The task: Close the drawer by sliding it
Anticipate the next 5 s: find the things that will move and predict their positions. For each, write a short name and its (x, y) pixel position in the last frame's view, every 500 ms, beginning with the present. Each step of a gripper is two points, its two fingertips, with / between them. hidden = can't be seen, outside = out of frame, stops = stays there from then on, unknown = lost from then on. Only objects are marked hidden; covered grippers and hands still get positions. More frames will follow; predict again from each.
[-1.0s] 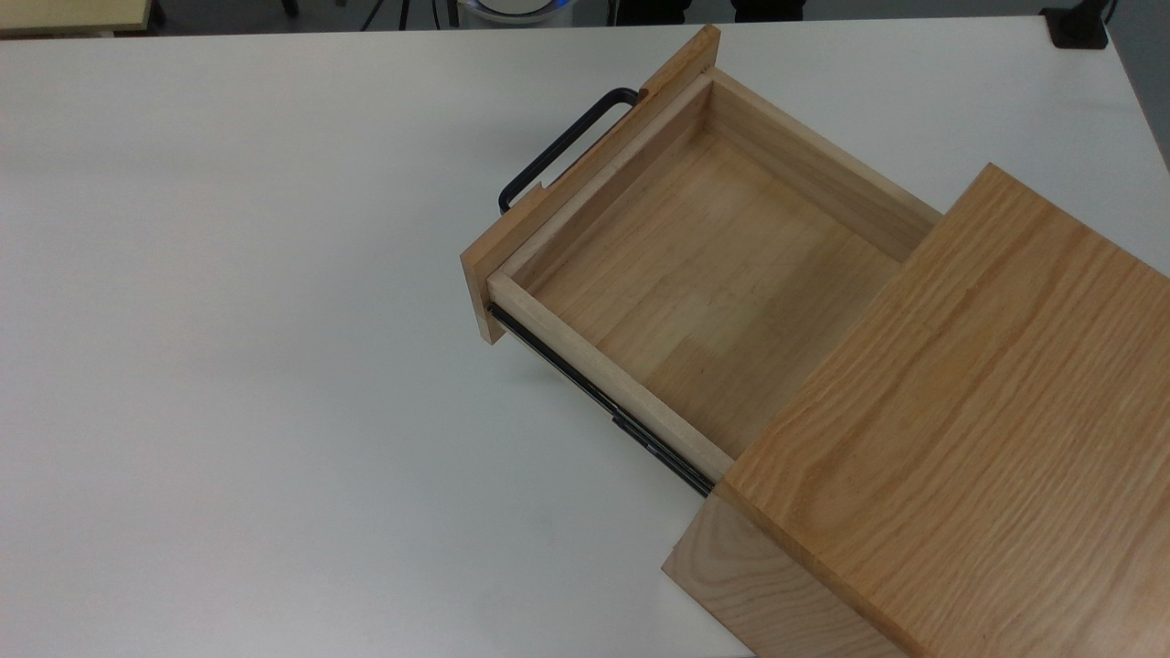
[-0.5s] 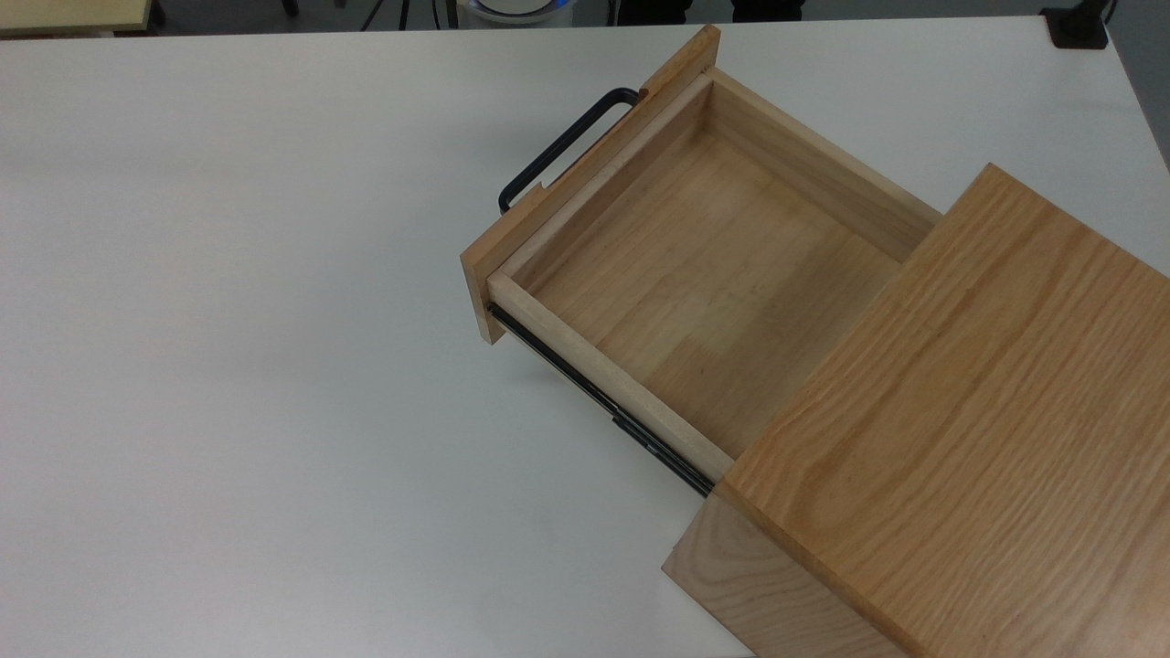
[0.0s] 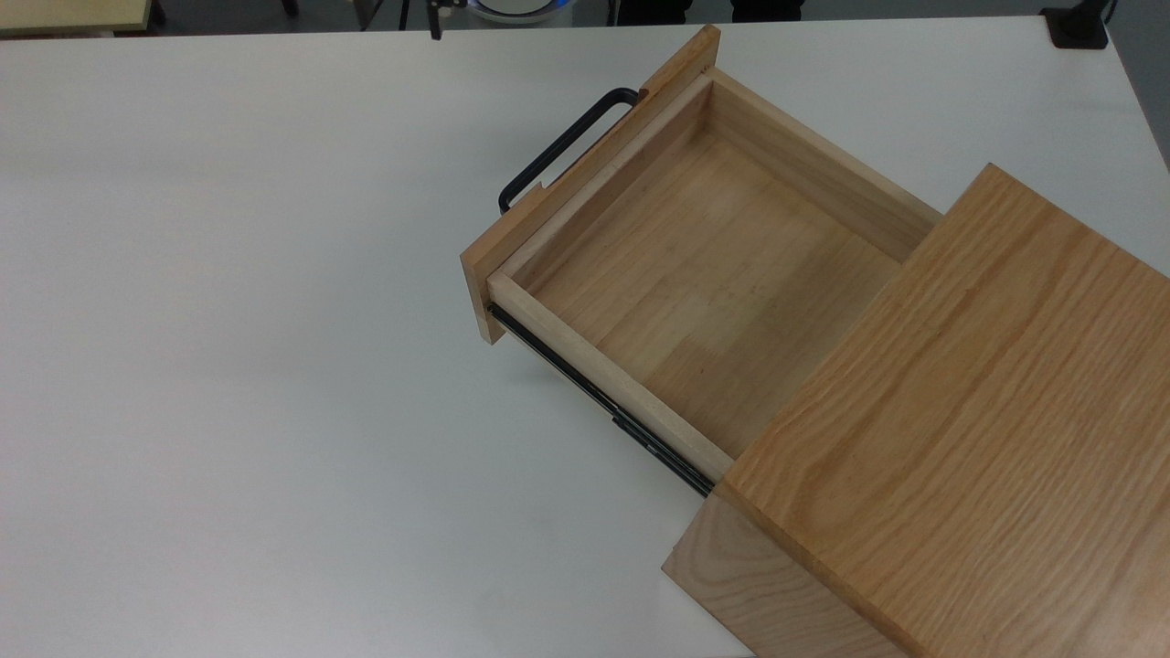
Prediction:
wooden drawer with black handle: (715, 271) (715, 271) (718, 273) (768, 309) (883, 394) (965, 454) (980, 466) stops
gripper: (376, 24)/(440, 36) (440, 55)/(444, 55) (534, 143)/(538, 142) (597, 199)/(598, 198) (712, 265)/(713, 265) (798, 326)/(799, 326) (805, 337)/(806, 337) (695, 340)/(696, 339) (475, 215)/(476, 215) (429, 75)/(430, 75) (425, 43)/(460, 50)

